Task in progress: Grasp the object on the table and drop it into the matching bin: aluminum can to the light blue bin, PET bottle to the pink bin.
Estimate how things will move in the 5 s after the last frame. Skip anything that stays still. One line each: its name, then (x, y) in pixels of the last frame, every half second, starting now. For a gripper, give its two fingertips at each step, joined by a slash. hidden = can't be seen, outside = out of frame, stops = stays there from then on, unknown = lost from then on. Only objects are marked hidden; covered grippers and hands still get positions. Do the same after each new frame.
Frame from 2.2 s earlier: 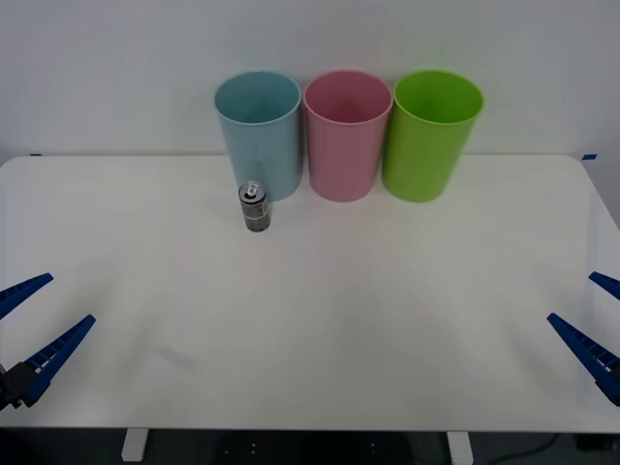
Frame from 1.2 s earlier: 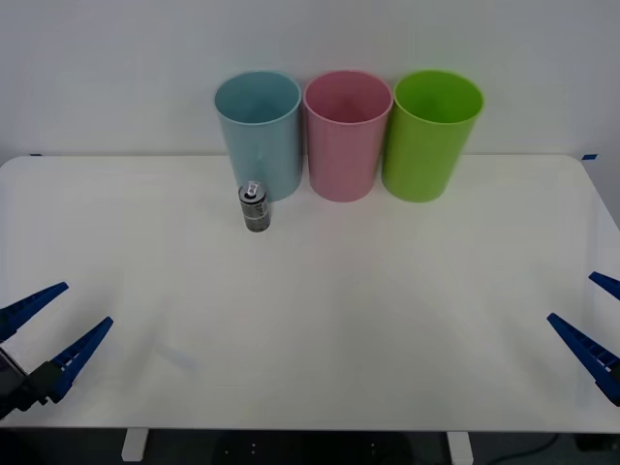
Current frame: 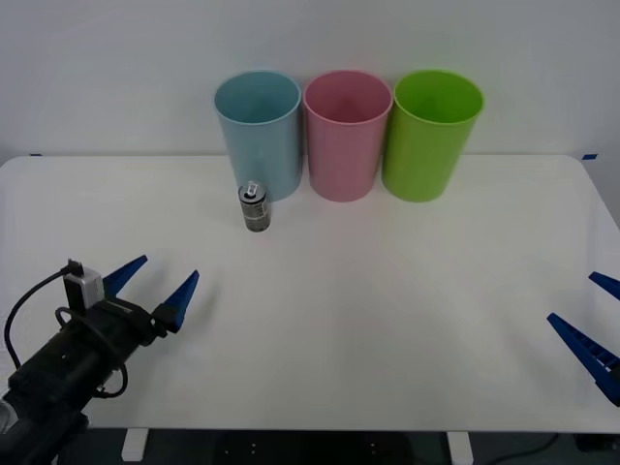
black aluminum can: (255, 206) (255, 206) (255, 206) (255, 206) (255, 206) (255, 206) (255, 206) (253, 206) (248, 206) (243, 204) (225, 194)
robot's left gripper: (192, 272)/(144, 260) (223, 253)/(174, 246) (249, 238)/(201, 232) (260, 224)/(213, 218) (266, 213)/(219, 208) (269, 206)/(221, 202) (272, 201)/(224, 197) (265, 201)/(234, 198) (249, 199)/(247, 199) (247, 198)/(244, 198) (235, 193)/(232, 193)

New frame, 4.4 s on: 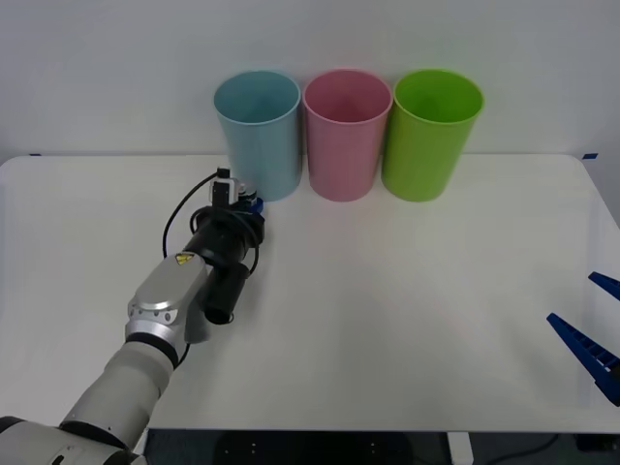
black aluminum can: (246, 205) (229, 196) (212, 187) (194, 175) (180, 130) (190, 80) (219, 48) (240, 39) (254, 33) (260, 59) hidden
robot's left gripper: (249, 199)/(246, 199) (238, 194)/(235, 194) (222, 182)/(220, 182) (202, 162)/(199, 162) (183, 113)/(181, 112) (195, 59)/(192, 60) (226, 30)/(223, 31) (250, 23)/(247, 24) (261, 21)/(258, 21) (269, 20)/(249, 21) (285, 18)/(231, 23)

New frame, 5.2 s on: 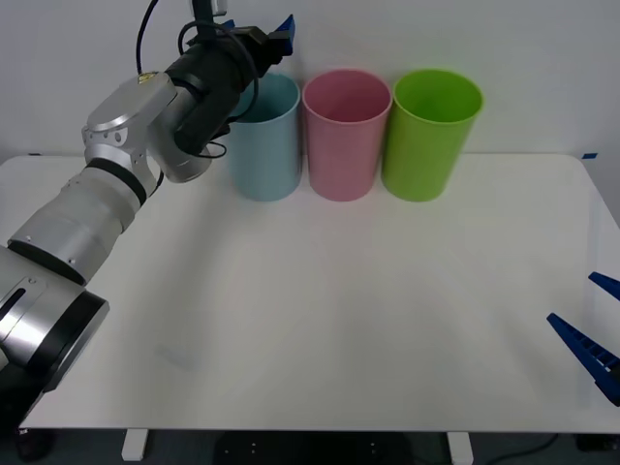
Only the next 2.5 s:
robot's left gripper: (286, 18)/(233, 24) (244, 38)/(194, 42) (216, 71)/(170, 68) (186, 129)/(147, 111) (152, 197)/(112, 157) (123, 254)/(82, 205)

